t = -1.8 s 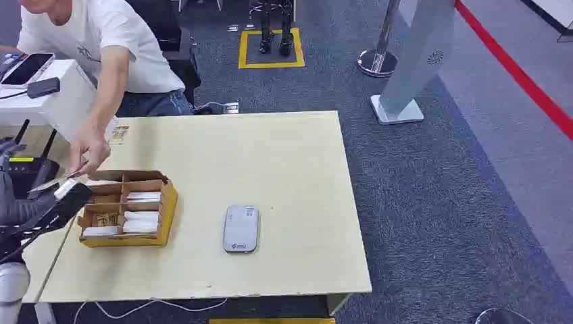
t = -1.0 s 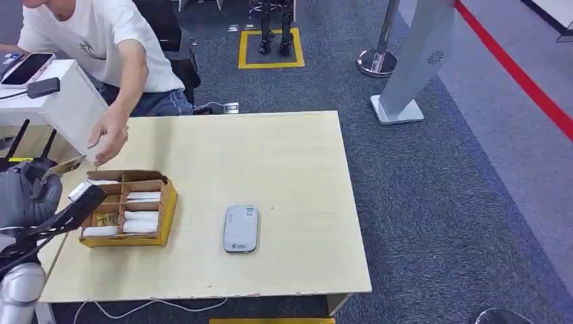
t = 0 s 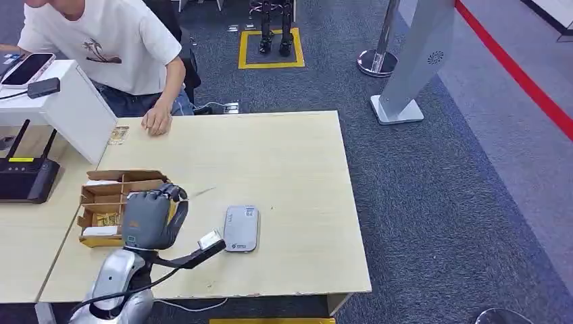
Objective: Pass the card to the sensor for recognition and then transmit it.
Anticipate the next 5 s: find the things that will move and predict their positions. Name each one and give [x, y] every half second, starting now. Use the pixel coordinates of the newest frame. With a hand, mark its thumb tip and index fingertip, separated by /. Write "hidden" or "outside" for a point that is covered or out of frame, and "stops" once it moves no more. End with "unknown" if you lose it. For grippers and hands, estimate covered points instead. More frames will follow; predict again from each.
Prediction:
yellow printed card: [198, 194] [203, 209] [208, 224] [217, 230] [225, 233] [218, 228] [192, 215] [148, 192] hidden hidden hidden
grey robot hand: [184, 202]/[184, 195] [193, 216]/[193, 209] [201, 229]/[202, 222] [210, 233]/[210, 226] [218, 236]/[218, 229] [211, 233]/[211, 226] [185, 222]/[184, 215] [139, 201]/[137, 195] outside outside outside
human hand: [143, 124]/[149, 133] [144, 124]/[149, 132] [146, 124]/[150, 131] [145, 124]/[150, 131] [145, 123]/[149, 130] [145, 123]/[149, 130] [145, 123]/[149, 130] [145, 123]/[149, 130] [62, 108]/[73, 139] [8, 112]/[11, 134] [20, 110]/[24, 124]

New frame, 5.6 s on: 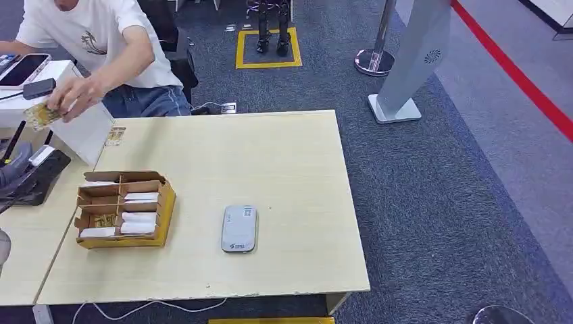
yellow printed card: [43, 114] [103, 132] [115, 136] stops
grey robot hand: [27, 145]/[2, 127] [88, 186]/[53, 135] [124, 219]/[103, 161] [133, 255]/[128, 194] [109, 271]/[104, 210] [93, 256]/[87, 198] [93, 245]/[82, 189] [106, 245]/[92, 189] [114, 246]/[101, 191] [119, 248]/[110, 193] [125, 250]/[119, 194]
human hand: [50, 105]/[61, 113] [103, 123]/[108, 130] [112, 128]/[111, 139] [110, 125]/[106, 141] [115, 124]/[113, 136] [126, 126]/[121, 134] [131, 124]/[127, 130] stops

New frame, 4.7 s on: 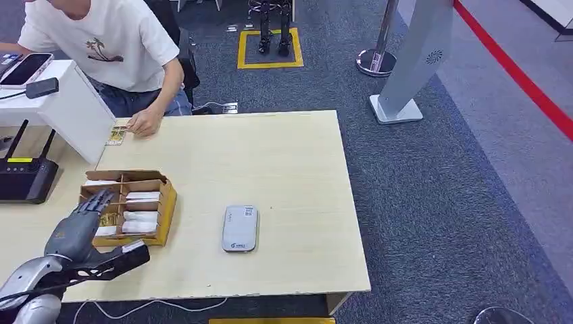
grey robot hand: [121, 249]/[114, 193] [127, 251]/[123, 195] [121, 237]/[124, 218] [113, 230]/[118, 224] [117, 229]/[118, 213] [125, 230]/[119, 198] [137, 243]/[124, 183] [126, 251]/[122, 191] [110, 254]/[111, 197] [94, 254]/[99, 196] [121, 253]/[124, 196]
human hand: [128, 124]/[127, 131] [127, 125]/[125, 132] [128, 127]/[126, 133] [126, 127]/[125, 134] [126, 128]/[125, 135] [128, 129]/[127, 136] [127, 128]/[126, 135] [127, 129]/[127, 136] [127, 129]/[126, 136] [126, 130]/[126, 137] [144, 100]/[143, 109]

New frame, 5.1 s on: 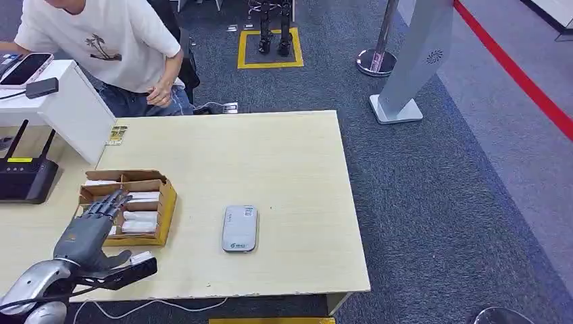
yellow printed card: hidden hidden [105, 220] [105, 220] [105, 220] [105, 220] hidden hidden hidden hidden [97, 176]
grey robot hand: [129, 252]/[131, 196] [131, 256]/[133, 199] [123, 258]/[125, 201] [121, 260]/[122, 204] [124, 261]/[124, 205] [125, 262]/[126, 207] [126, 257]/[127, 215] [120, 241]/[124, 221] [108, 223]/[111, 207] [96, 204]/[98, 193] [87, 183]/[87, 175]
human hand: [149, 92]/[148, 102] [170, 72]/[177, 81] [165, 50]/[167, 54] outside outside outside outside outside outside outside [142, 83]/[144, 90]

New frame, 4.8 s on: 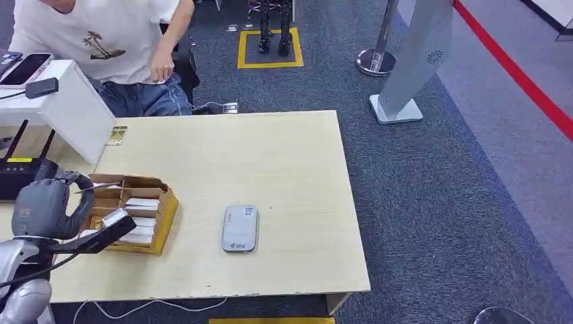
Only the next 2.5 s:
yellow printed card: [98, 187] [94, 161] [89, 134] hidden hidden hidden
grey robot hand: [89, 193]/[90, 185] [83, 166]/[83, 158] [78, 140]/[76, 132] [80, 161]/[74, 149] [84, 195]/[74, 177] [87, 215]/[74, 193]
human hand: [152, 74]/[156, 81] [127, 96]/[126, 104] [101, 117]/[96, 128] [100, 129]/[97, 139] [105, 139]/[105, 147] [108, 144]/[109, 151]

